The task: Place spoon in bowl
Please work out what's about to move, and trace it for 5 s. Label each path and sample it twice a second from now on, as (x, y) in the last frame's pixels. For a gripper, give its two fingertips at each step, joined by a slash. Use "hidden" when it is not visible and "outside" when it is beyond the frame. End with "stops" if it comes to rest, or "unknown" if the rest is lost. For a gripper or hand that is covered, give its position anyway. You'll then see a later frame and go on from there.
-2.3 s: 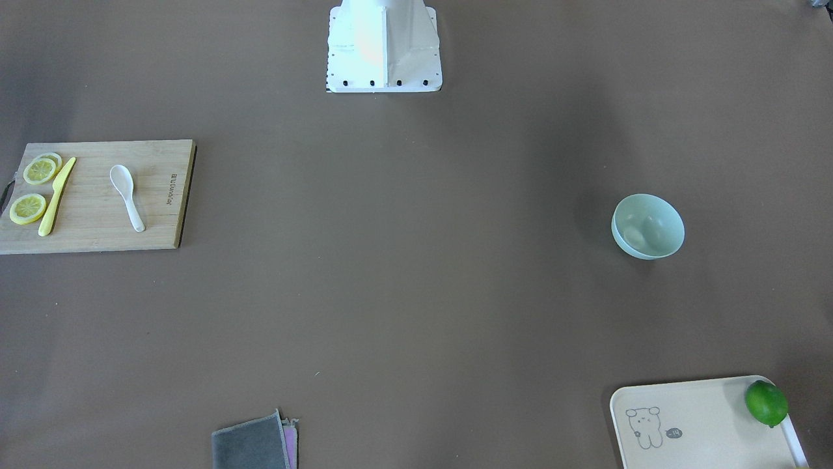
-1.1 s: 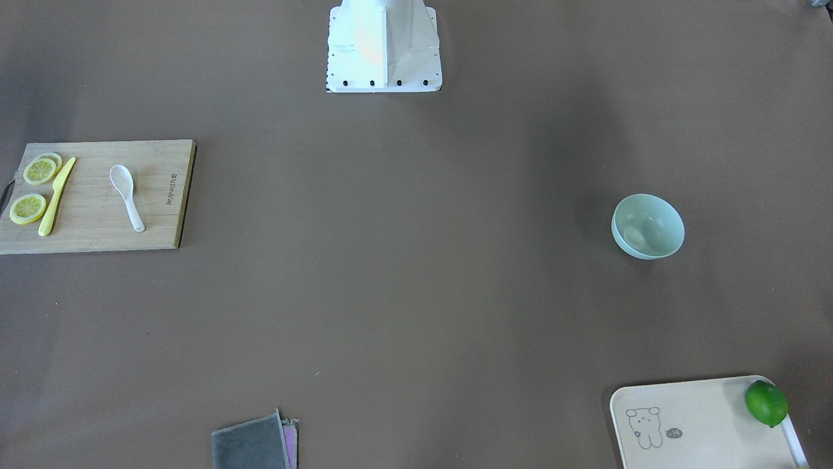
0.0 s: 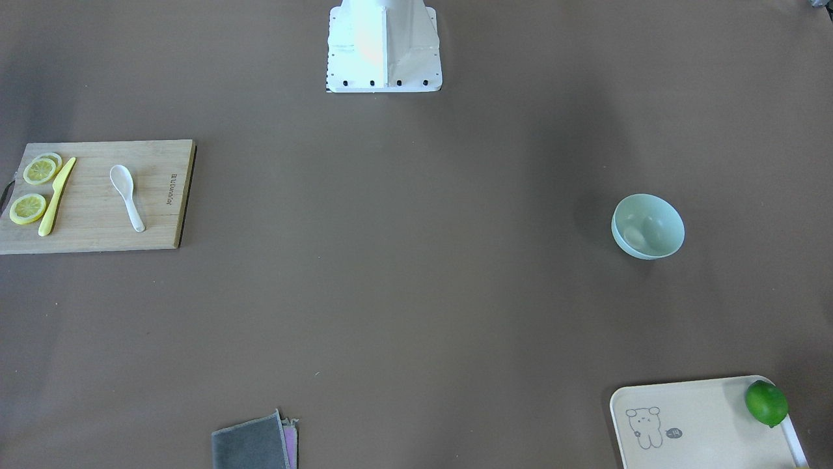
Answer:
light green bowl: (648, 227) (648, 227) (648, 227) (648, 227) (648, 227) (648, 227) (644, 227) (637, 228) (630, 229) (558, 225) (471, 219)
robot's left gripper: outside outside outside outside/(799, 155) (786, 212)/(737, 199) (735, 231)/(690, 218) (707, 243)/(668, 231) (683, 245)/(666, 241) (666, 240)/(664, 240) (593, 231)/(592, 231) (501, 224)/(499, 224)
robot's right gripper: outside outside outside outside outside (13, 159)/outside (28, 160)/outside (31, 161)/outside (38, 164)/outside (60, 173)/(11, 195) (99, 188)/(50, 207)

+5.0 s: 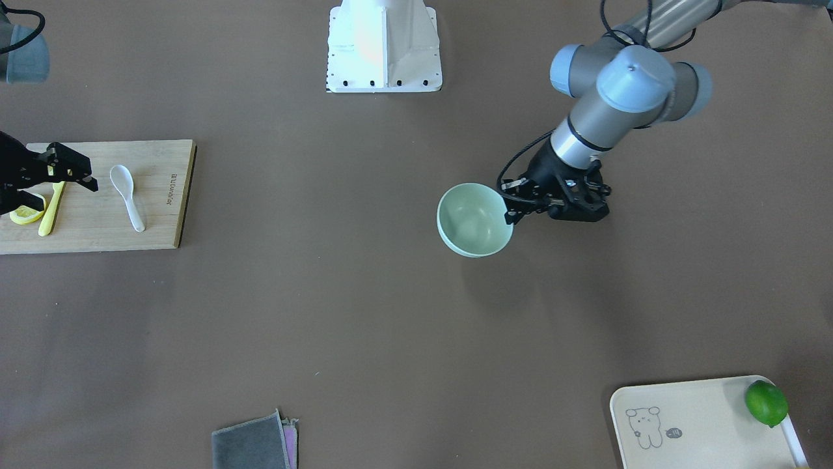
light green bowl: (475, 220) (431, 209) (405, 200) (394, 195) stops
white spoon: (126, 197) (126, 197) (126, 197) (126, 197) (126, 197) (126, 197) (164, 197) (237, 199) (319, 202) (367, 205) (379, 208)
robot's left gripper: (508, 225)/(506, 225) (455, 214)/(453, 214) (434, 203)/(432, 203) (427, 199)/(426, 199) (427, 198)/(425, 198) (432, 198)/(420, 197) (473, 190)/(429, 185) (554, 196)/(509, 188) (624, 199)/(579, 190) (648, 200)/(603, 189) (649, 201)/(604, 191)
robot's right gripper: (95, 187)/(46, 206) (133, 195)/(88, 214) (135, 211)/(99, 227) (141, 210)/(110, 224) (146, 207)/(117, 220) (140, 211)/(132, 215) (168, 210)/(160, 213) (264, 218)/(255, 220) (339, 222)/(331, 221) (372, 215)/(364, 213) (376, 222)/(361, 218)

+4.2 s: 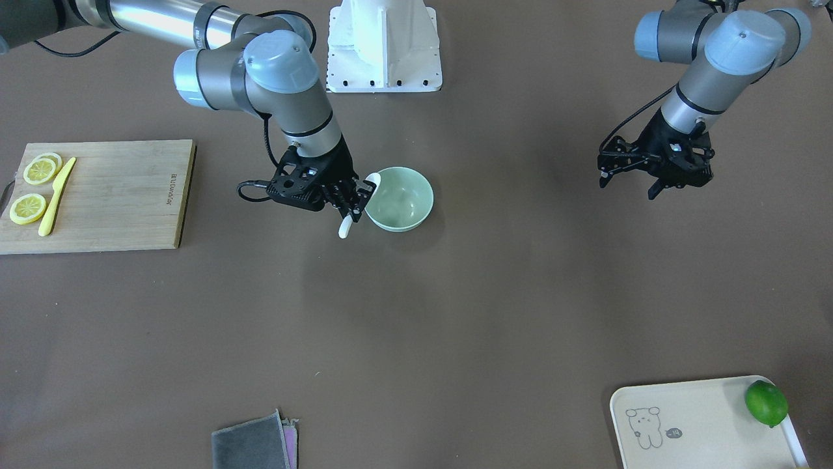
white spoon: (361, 203) (373, 206) (385, 209) (392, 211) stops
robot's left gripper: (644, 199)/(599, 189) (649, 201)/(604, 190) (651, 202)/(606, 192) (695, 206)/(647, 194) (813, 214)/(761, 199) outside/(819, 172) outside outside outside stops
robot's right gripper: (360, 218)/(352, 216) (373, 219)/(365, 216) (376, 219)/(347, 211) (284, 218)/(238, 211) (100, 224)/(43, 226) outside outside outside outside outside outside

